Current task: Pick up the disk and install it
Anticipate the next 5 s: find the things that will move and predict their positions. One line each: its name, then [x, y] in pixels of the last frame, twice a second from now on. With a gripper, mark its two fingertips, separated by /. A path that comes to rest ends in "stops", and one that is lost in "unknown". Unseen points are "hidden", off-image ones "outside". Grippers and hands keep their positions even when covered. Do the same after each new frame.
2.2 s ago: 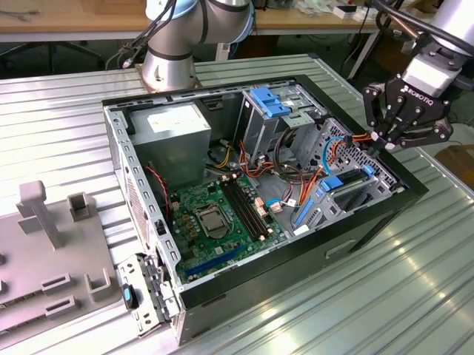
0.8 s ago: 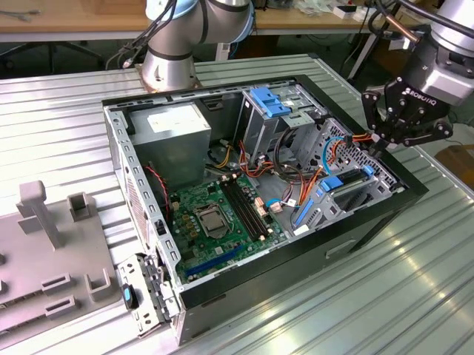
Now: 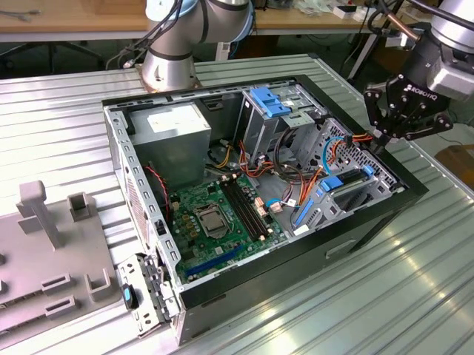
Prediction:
gripper: [377, 146]/[378, 146] [379, 141]/[379, 141] [378, 138]/[379, 138] [378, 138]/[378, 138] [378, 138]/[379, 138] [377, 134]/[378, 134] [377, 133]/[378, 133] [378, 132]/[378, 132] [379, 132]/[379, 132] [378, 132]/[378, 132] [371, 130]/[380, 128]

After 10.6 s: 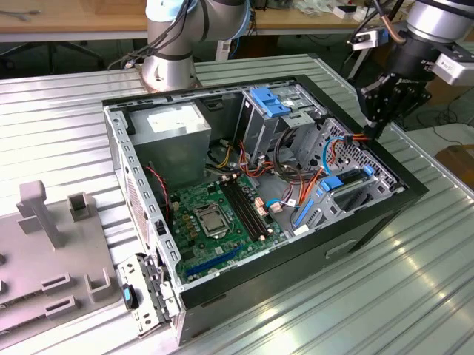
black SATA power connector: [371, 138] [371, 138] [370, 139] [369, 139] [369, 139] [367, 141] [365, 143] [363, 145] stops
gripper: [369, 133]/[372, 133] [369, 133]/[372, 133] [368, 134]/[372, 134] [368, 134]/[372, 134] [368, 134]/[372, 135] [365, 136]/[369, 136] [363, 137]/[367, 138] stops

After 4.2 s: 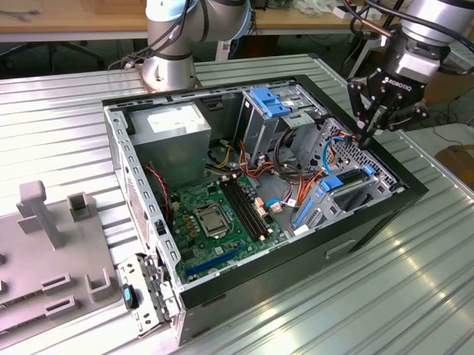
black SATA power connector: [361, 145] [361, 145] [360, 144] [359, 144] [358, 143] [356, 143] [355, 143] [355, 143] [357, 148] [358, 154] [358, 157]
gripper: [362, 138]/[366, 139] [361, 138]/[365, 140] [361, 138]/[364, 140] [360, 138]/[364, 140] [359, 138]/[363, 141] [359, 138]/[362, 141] [359, 137]/[363, 140] [359, 138]/[363, 140] [360, 144]/[363, 146] [364, 150]/[367, 153] [362, 159]/[365, 162]

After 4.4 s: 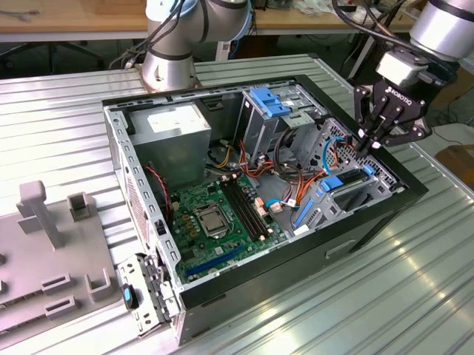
black SATA power connector: [358, 153] [358, 156] [357, 160] [357, 163] [356, 167] stops
gripper: [363, 149]/[366, 152] [362, 154]/[365, 157] [362, 163]/[365, 166] stops

